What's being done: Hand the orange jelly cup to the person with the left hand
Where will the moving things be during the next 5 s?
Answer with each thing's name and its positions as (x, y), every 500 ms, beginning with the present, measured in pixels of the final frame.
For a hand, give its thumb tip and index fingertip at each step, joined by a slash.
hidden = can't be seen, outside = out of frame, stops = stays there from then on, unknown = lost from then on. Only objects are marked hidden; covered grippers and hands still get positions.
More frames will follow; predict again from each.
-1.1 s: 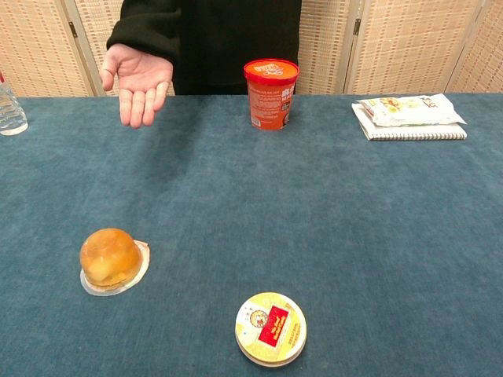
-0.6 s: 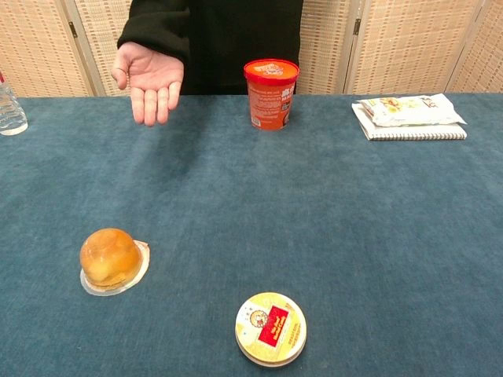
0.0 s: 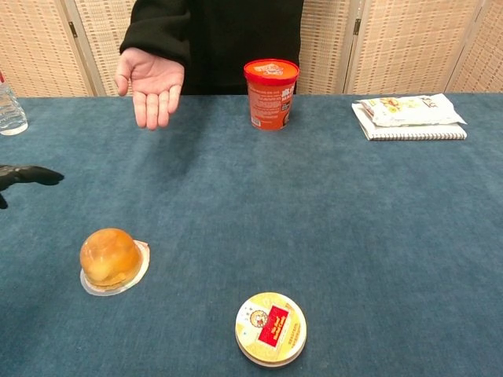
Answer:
orange jelly cup: (113, 262) (113, 262) (112, 264) (111, 268) (106, 235) (123, 126) (162, 79) (173, 79) (170, 84) stops
robot hand: (0, 292)/(64, 177) (65, 288)/(117, 198) (88, 289)/(128, 222) (102, 295)/(130, 243) (99, 262)/(126, 209) (118, 155)/(145, 100) (155, 100)/(182, 59) (161, 100)/(205, 38) (156, 99)/(205, 25) outside outside
human hand: (122, 94)/(141, 126) (130, 97)/(153, 127) (133, 98)/(159, 128) (132, 98)/(162, 129) (124, 100)/(156, 133) (126, 99)/(157, 134) (122, 100)/(160, 128) (124, 103)/(163, 121) (119, 101)/(159, 123) (117, 96)/(157, 123) (115, 92)/(156, 123)

